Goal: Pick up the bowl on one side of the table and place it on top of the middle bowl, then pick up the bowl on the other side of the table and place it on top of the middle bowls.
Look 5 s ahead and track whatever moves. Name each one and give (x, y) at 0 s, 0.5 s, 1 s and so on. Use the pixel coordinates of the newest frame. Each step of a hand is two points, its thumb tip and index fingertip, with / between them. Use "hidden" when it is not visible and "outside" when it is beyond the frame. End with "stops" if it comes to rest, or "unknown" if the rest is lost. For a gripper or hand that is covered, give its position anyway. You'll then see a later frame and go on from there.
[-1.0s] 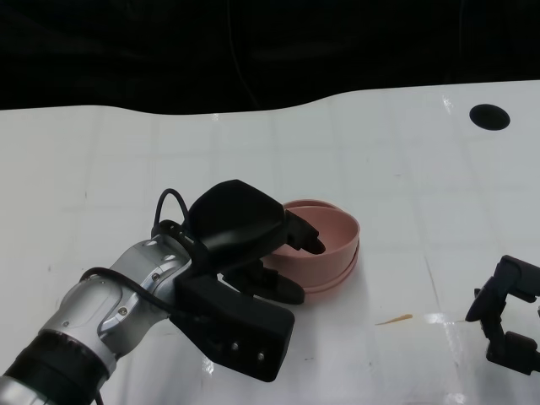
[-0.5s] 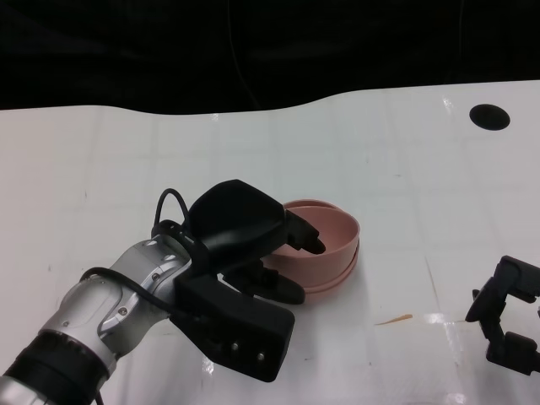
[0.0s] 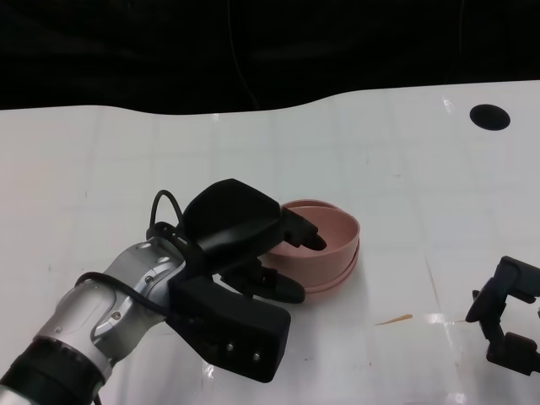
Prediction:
left robot hand: (302, 296)/(324, 246) (298, 309)/(328, 244) (298, 334)/(343, 249) (297, 338)/(343, 246) (280, 300)/(318, 228) (263, 261)/(293, 211) (210, 267)/(232, 229) (150, 310)/(153, 276) (132, 337)/(127, 313) (137, 345)/(131, 323) (144, 350)/(134, 321)
right robot hand: (474, 292)/(467, 320) (476, 292)/(468, 320) (476, 291)/(468, 318) (478, 289)/(470, 317) (479, 288)/(471, 316) (480, 287)/(472, 315) (482, 286)/(473, 315) (483, 286)/(474, 314) (486, 287)/(476, 315) (487, 290)/(477, 317) (486, 292)/(477, 319)

